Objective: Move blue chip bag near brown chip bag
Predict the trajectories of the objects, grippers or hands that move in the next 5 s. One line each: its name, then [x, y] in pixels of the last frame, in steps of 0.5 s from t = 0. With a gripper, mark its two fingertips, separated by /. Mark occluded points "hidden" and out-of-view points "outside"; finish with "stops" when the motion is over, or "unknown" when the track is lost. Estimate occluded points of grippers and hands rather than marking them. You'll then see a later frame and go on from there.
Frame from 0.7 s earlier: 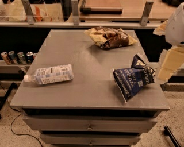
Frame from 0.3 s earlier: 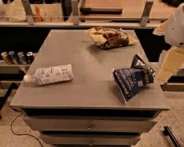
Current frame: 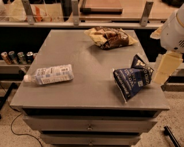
blue chip bag: [135, 78] [135, 78] [135, 79] [136, 80] [136, 81] [142, 68] [149, 52] [147, 49] [139, 37] [128, 26] [114, 24]
robot gripper: [156, 85]/[151, 36] [148, 88]/[144, 42] [140, 86]/[136, 53] [131, 83]/[129, 68] [128, 81]/[126, 74] [134, 67]/[132, 61] [139, 52]/[137, 45] [139, 48]/[137, 41] [131, 36]/[130, 30] [120, 25]/[119, 19] [108, 23]/[107, 18]

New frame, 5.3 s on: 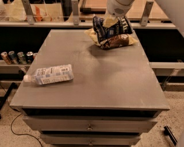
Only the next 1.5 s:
blue chip bag: [111, 28] [115, 34] [119, 41] [121, 43]
robot gripper: [105, 27]/[104, 22] [108, 32]/[108, 27] [112, 39]/[111, 33] [113, 45]/[113, 33]

